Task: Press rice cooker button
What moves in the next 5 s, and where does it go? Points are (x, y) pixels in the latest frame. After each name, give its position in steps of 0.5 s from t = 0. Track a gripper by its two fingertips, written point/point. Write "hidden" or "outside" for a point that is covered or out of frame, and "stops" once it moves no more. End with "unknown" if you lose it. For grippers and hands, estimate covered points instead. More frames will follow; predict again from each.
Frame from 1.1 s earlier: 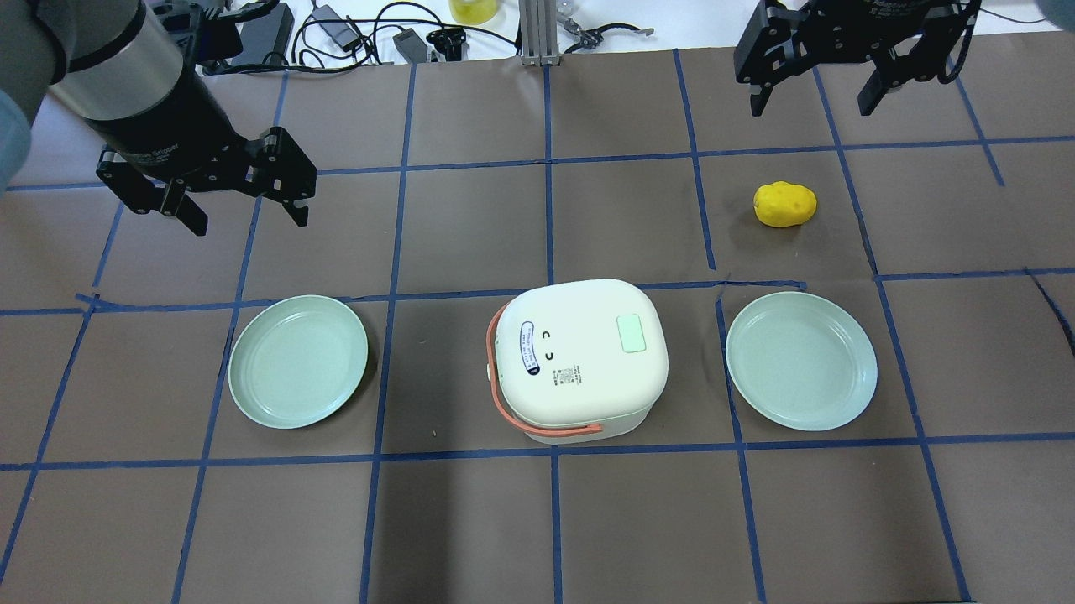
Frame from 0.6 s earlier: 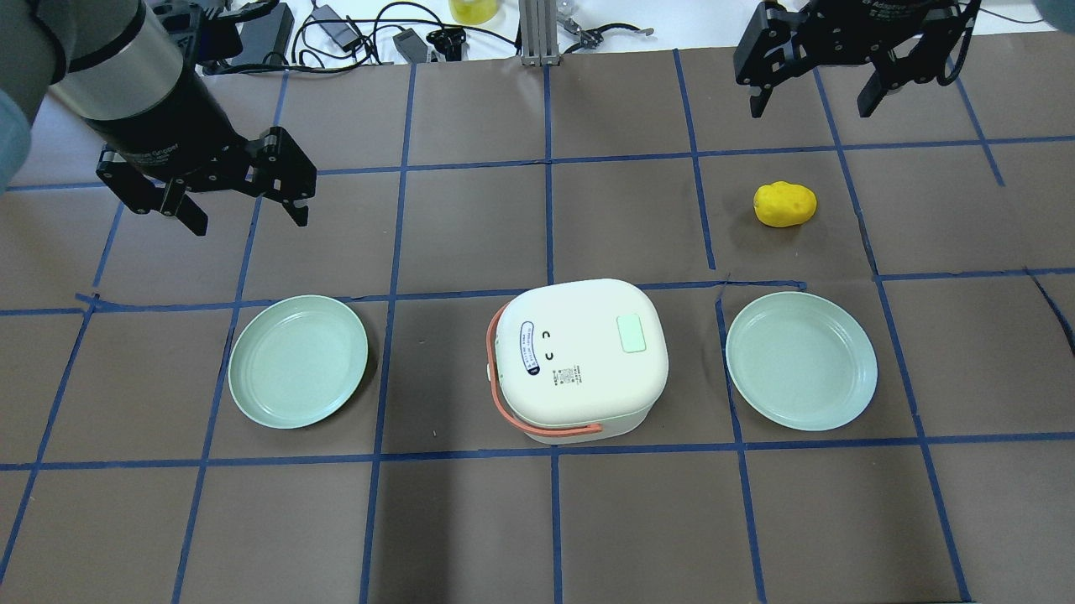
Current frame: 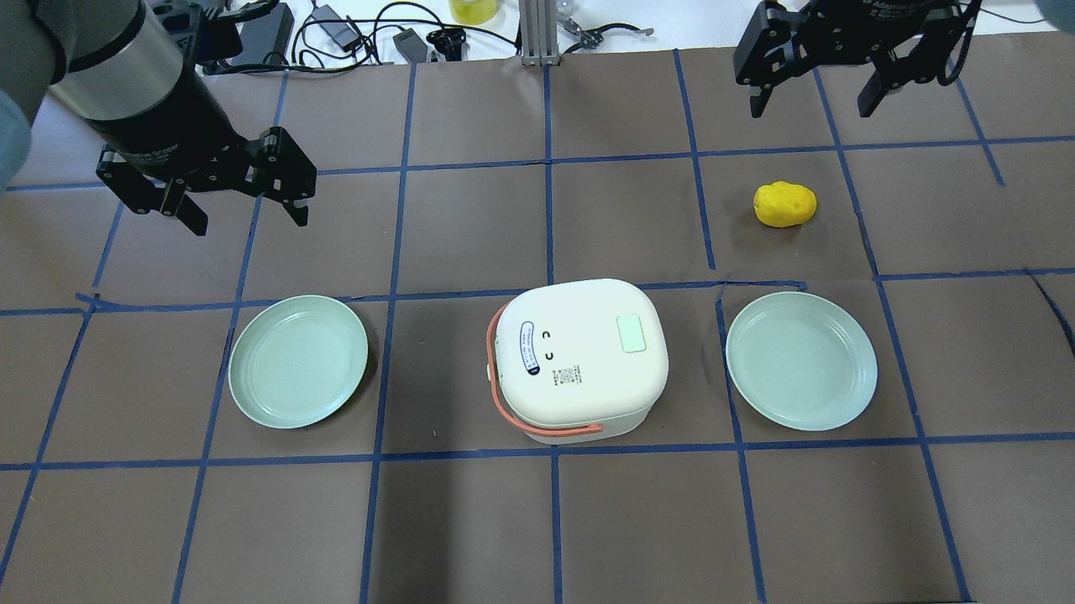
robot's right gripper: (759, 109)/(859, 109) (761, 112)/(855, 112) (763, 116)/(849, 116) (762, 116)/(850, 116) (766, 128)/(825, 130) (729, 210)/(729, 210) (646, 306)/(646, 306) (632, 318)/(632, 318) (635, 286)/(659, 285) (628, 303)/(680, 300) (627, 340)/(627, 340)

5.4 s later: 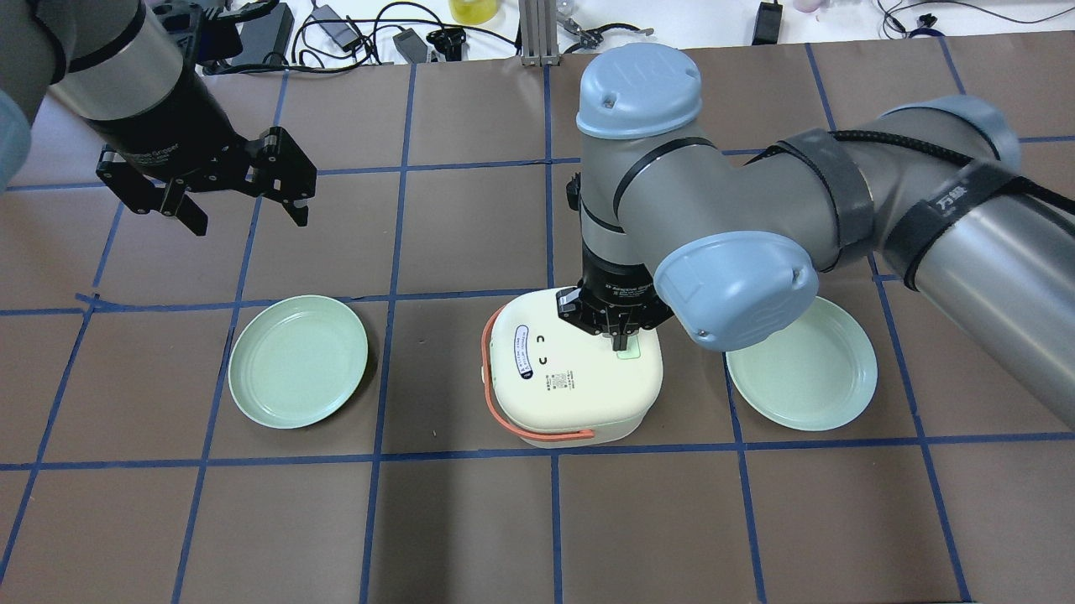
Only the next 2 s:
robot's right gripper: (621, 343)/(621, 343) (628, 342)/(628, 342) (620, 319)/(637, 318) (651, 233)/(732, 223) (777, 126)/(880, 126)

